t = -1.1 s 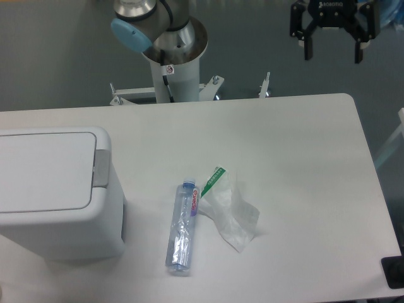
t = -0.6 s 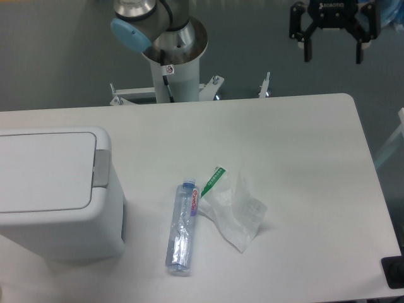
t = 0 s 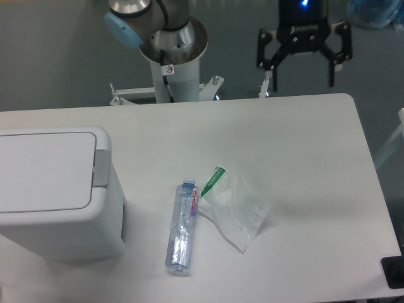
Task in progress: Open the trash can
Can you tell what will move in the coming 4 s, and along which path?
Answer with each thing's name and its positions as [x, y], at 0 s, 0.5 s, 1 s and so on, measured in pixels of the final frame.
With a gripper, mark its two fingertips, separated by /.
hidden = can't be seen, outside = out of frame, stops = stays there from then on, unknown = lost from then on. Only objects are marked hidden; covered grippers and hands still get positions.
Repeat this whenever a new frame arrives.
white trash can lid: [44, 171] [44, 171] [44, 171] [44, 171] [44, 171] [44, 171] [35, 162] [1, 129] hidden
gripper: [328, 84]/[276, 89] [277, 124]/[228, 129] [224, 144]/[175, 144] [186, 161]/[138, 159] [165, 172]/[116, 167] [154, 173]/[106, 167] [152, 176]/[105, 170] [153, 179]/[106, 174] [170, 174]/[119, 169]

